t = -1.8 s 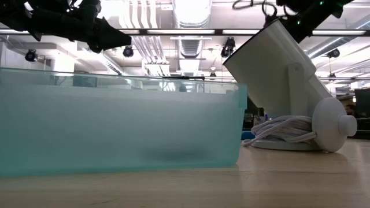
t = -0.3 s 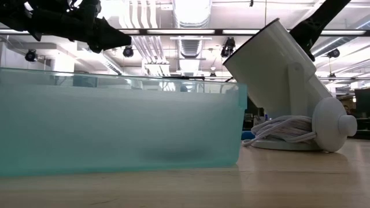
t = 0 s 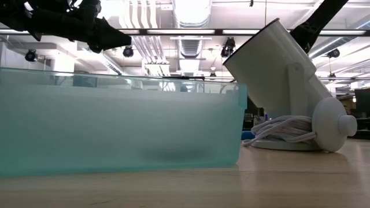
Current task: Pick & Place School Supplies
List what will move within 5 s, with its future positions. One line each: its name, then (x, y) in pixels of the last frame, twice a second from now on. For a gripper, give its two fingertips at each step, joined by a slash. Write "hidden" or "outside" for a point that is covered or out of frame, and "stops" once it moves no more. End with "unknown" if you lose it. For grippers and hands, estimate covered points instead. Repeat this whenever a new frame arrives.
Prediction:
blue-handled pliers: hidden hidden hidden (251, 114) (244, 81) (235, 39) (226, 15) (199, 10) (163, 7) (145, 19) (146, 20)
robot's left gripper: (130, 40)/(130, 37) (130, 40)/(130, 37) (130, 40)/(130, 37) (130, 40)/(130, 37) (130, 40)/(130, 37) (130, 40)/(130, 37) (131, 38)/(131, 34) (131, 18)/(131, 10) (135, 19)/(135, 11) (140, 17)/(140, 11) (142, 25)/(143, 20)
robot's right gripper: (271, 132)/(275, 132) (273, 138)/(277, 138) (275, 138)/(275, 138) (271, 128)/(271, 128) (254, 88)/(255, 88) (237, 49)/(237, 50) (227, 27)/(226, 28) (205, 28)/(206, 29) (166, 17)/(167, 18) (151, 31)/(152, 32) (152, 31)/(152, 32)

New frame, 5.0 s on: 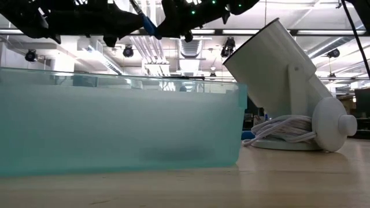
blue-handled pliers: (146, 20) (145, 12) (144, 11) (143, 9) (143, 8) (143, 9) (143, 12) (141, 17) (140, 22) (123, 37) (100, 27)
robot's left gripper: (142, 25)/(143, 20) (141, 29)/(142, 24) (143, 22)/(143, 16) (146, 19)/(146, 13) (147, 15)/(147, 11) (148, 14)/(147, 11) (148, 15)/(147, 12) (148, 15)/(147, 12) (147, 23)/(147, 21) (124, 42)/(124, 40) (93, 27)/(92, 23)
robot's right gripper: (152, 31)/(152, 32) (152, 27)/(153, 27) (152, 27)/(153, 28) (148, 22)/(149, 23) (148, 22)/(149, 23) (147, 22)/(148, 23) (146, 20)/(150, 25) (145, 15)/(151, 23) (158, 17)/(164, 25) (167, 7)/(172, 15) outside/(167, 6)

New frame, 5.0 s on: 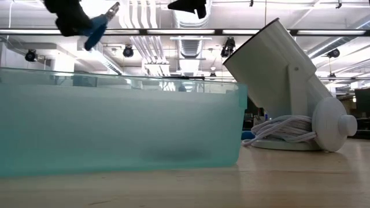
blue-handled pliers: (100, 27) (66, 26) (26, 34) hidden hidden hidden hidden hidden hidden hidden hidden
robot's left gripper: (93, 27)/(92, 23) (56, 21)/(55, 16) outside outside outside outside stops
robot's right gripper: outside/(167, 6) (192, 1)/(196, 11) (203, 3)/(207, 13) (202, 10)/(206, 20) (203, 9)/(206, 20) (202, 7)/(205, 19) (202, 2)/(204, 15) outside/(204, 13) (196, 11)/(199, 24) (186, 9)/(189, 22) outside

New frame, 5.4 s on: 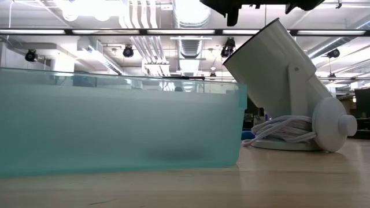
robot's left gripper: outside outside outside outside outside outside outside outside outside outside (122, 40)/(129, 31)
robot's right gripper: outside outside/(198, 1) outside/(198, 3) outside/(198, 3) (196, 1)/(198, 14) (196, 1)/(198, 13) (196, 1)/(198, 13) (196, 1)/(198, 13) (196, 1)/(198, 13) (196, 4)/(198, 15) (200, 7)/(201, 17)

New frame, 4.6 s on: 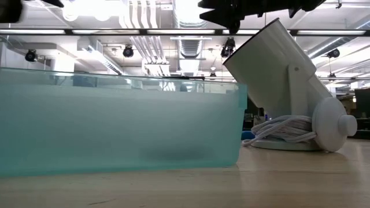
robot's left gripper: outside (130, 50)/(137, 43) (155, 62)/(159, 58) (156, 76)/(159, 73) (158, 75)/(159, 74) (166, 66)/(168, 63) (166, 66)/(168, 64) stops
robot's right gripper: (196, 6)/(198, 16) (202, 4)/(204, 12) outside (240, 20)/(243, 26) (256, 60)/(261, 63) (256, 97)/(262, 101) (259, 118)/(266, 123) (257, 132)/(264, 136) (250, 132)/(258, 136) (251, 132)/(259, 136) (259, 137)/(262, 138)

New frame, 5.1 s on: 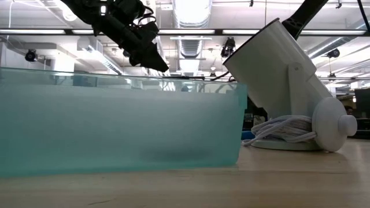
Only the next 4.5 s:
blue-handled pliers: (246, 135) (246, 133) (240, 125) hidden hidden hidden (188, 13) (185, 9) (183, 5) (183, 2)
robot's left gripper: (165, 69)/(167, 66) (165, 69)/(167, 66) (166, 67)/(168, 65) (172, 52)/(174, 49) (175, 37)/(177, 32) (180, 18)/(182, 12) (179, 20)/(181, 15) (180, 15)/(181, 9) stops
robot's right gripper: (259, 137)/(262, 138) (261, 137)/(261, 137) (250, 129)/(250, 129) (220, 99)/(220, 99) (205, 61)/(206, 61) (195, 41)/(196, 41) (196, 30)/(197, 30) (190, 19)/(191, 19) (187, 14)/(188, 14) (186, 10)/(186, 11)

